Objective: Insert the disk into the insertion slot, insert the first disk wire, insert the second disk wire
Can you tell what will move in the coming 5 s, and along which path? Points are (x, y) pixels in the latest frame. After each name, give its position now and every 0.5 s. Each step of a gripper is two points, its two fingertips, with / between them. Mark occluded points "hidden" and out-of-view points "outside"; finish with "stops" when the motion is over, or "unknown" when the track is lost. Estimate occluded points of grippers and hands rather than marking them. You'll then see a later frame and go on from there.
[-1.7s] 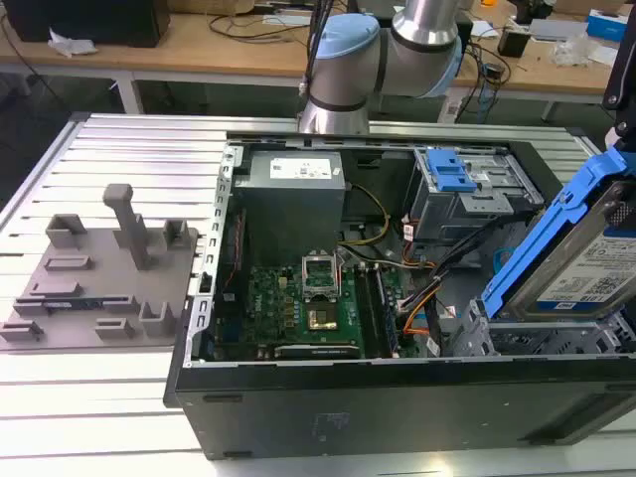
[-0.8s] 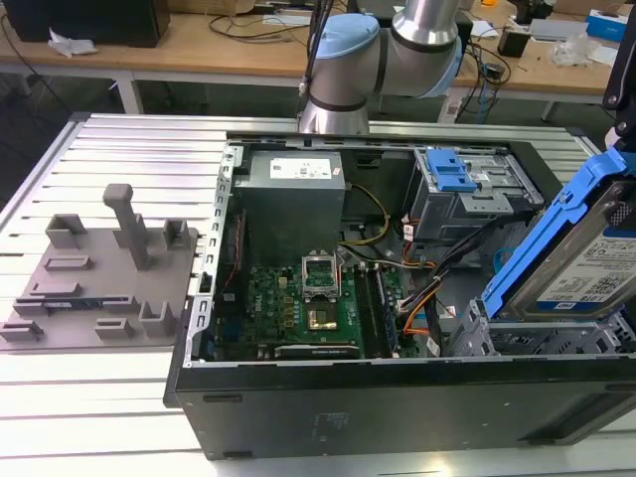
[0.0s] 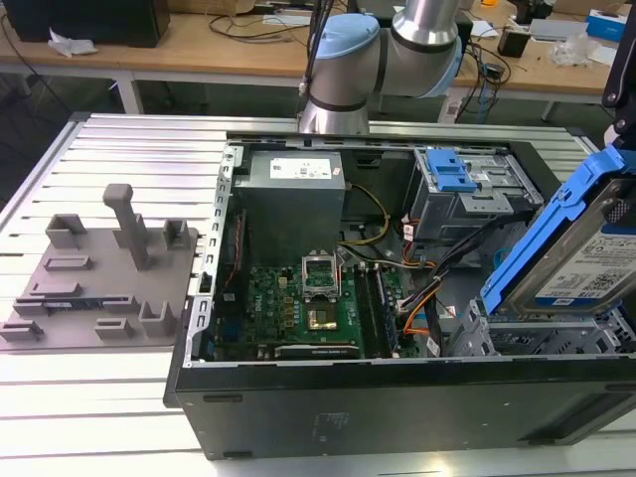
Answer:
hard disk in blue caddy: (594, 238) (593, 234) (596, 233) (603, 235) (604, 235) (605, 236) (605, 234) (604, 229) (603, 225) (601, 222) (599, 220)
gripper: (599, 189)/(622, 219) (596, 183)/(618, 214) (596, 183)/(618, 214) (606, 185)/(629, 215) (606, 186)/(629, 216) (606, 186)/(629, 217) (609, 185)/(631, 215) (607, 180)/(628, 209) (603, 175)/(624, 203) (598, 171)/(618, 199) (596, 172)/(616, 200)

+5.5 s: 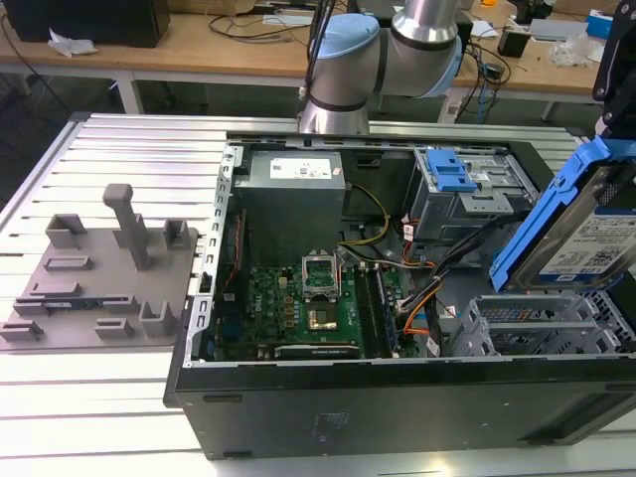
hard disk in blue caddy: (597, 221) (594, 226) (592, 229) (590, 233) (587, 238) (585, 243) (582, 247) (580, 252) (578, 256) (574, 261) (568, 269)
gripper: (593, 175)/(613, 202) (590, 180)/(609, 207) (586, 186)/(605, 213) (583, 189)/(602, 217) (581, 194)/(599, 221) (580, 199)/(598, 226) (579, 203)/(597, 230) (577, 210)/(594, 237) (575, 215)/(593, 243) (571, 221)/(588, 249) (565, 230)/(581, 258)

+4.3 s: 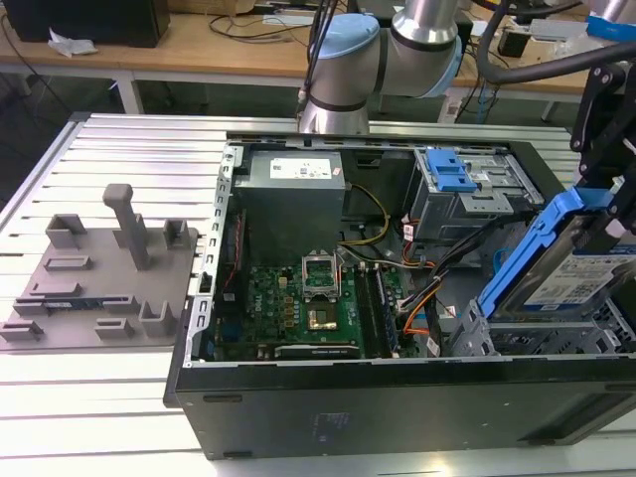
hard disk in blue caddy: (576, 258) (570, 266) (565, 273) (559, 280) (553, 288) (537, 305) (520, 325) (513, 333) stops
gripper: (573, 218)/(590, 246) (568, 226)/(584, 254) (562, 234)/(578, 261) (557, 242)/(572, 269) (550, 251)/(565, 279) (545, 259)/(559, 287) (541, 249)/(565, 296) stops

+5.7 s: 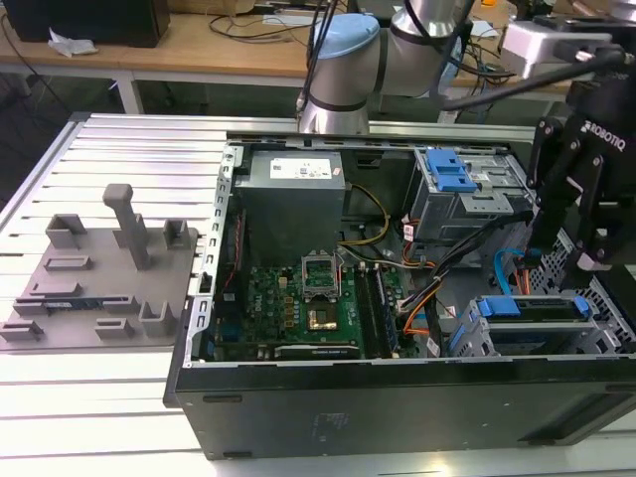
gripper: (540, 248)/(570, 286) (535, 240)/(566, 271) (530, 233)/(558, 263) (525, 228)/(552, 257) (513, 211)/(537, 236) (510, 198)/(533, 220) (535, 202)/(560, 224) (530, 209)/(548, 230) (543, 216)/(563, 236) stops

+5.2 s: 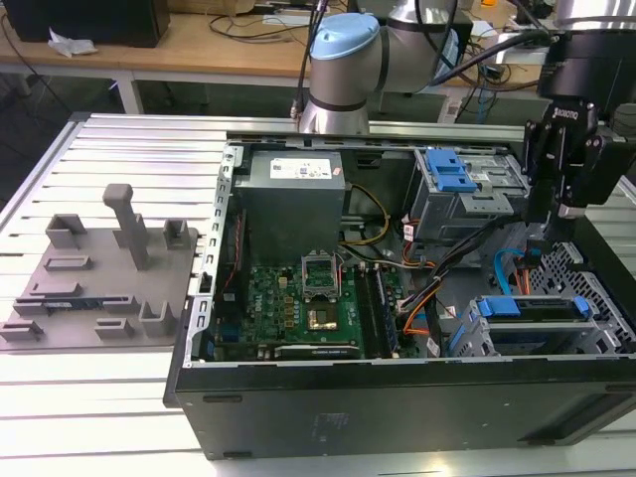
gripper: (537, 223)/(559, 240) (537, 223)/(560, 239) (541, 230)/(556, 240) (540, 232)/(555, 242) (540, 236)/(555, 247) (538, 241)/(552, 251) (534, 237)/(547, 246) (534, 241)/(544, 248) (537, 244)/(540, 247) stops

